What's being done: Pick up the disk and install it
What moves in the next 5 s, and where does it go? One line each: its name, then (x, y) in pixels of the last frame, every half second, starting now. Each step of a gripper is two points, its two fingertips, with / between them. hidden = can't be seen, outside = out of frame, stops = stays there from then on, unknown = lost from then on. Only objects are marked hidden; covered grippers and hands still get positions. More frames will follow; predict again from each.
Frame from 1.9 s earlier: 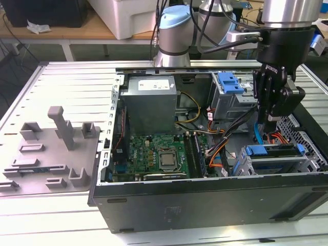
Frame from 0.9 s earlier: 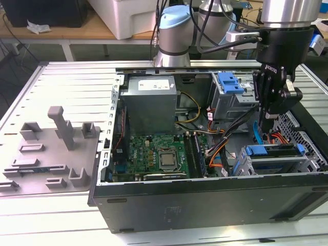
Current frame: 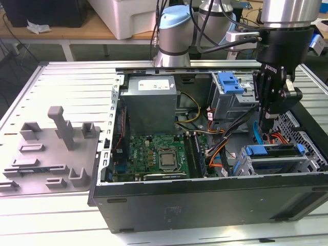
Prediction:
blue SATA cable: (258, 132) (259, 132) (259, 132) (260, 132) (261, 132) (262, 132) (263, 133) (263, 133) stops
gripper: (265, 126)/(266, 127) (265, 126)/(266, 127) (267, 125)/(268, 127) (269, 126)/(270, 127) (268, 125)/(269, 127) (270, 129)/(272, 131) (273, 131)/(274, 133) (273, 132)/(275, 134) (275, 134)/(276, 136) (276, 136)/(278, 138) (277, 137)/(278, 139)

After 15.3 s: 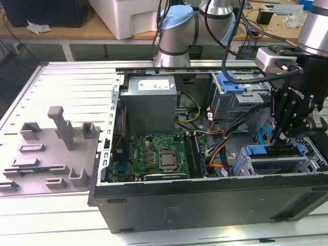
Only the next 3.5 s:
gripper: (276, 143)/(277, 145) (276, 143)/(277, 145) (275, 142)/(278, 146) (274, 140)/(279, 147) (277, 135)/(282, 142) (276, 132)/(278, 134) (272, 131)/(272, 131) (269, 131)/(269, 131)

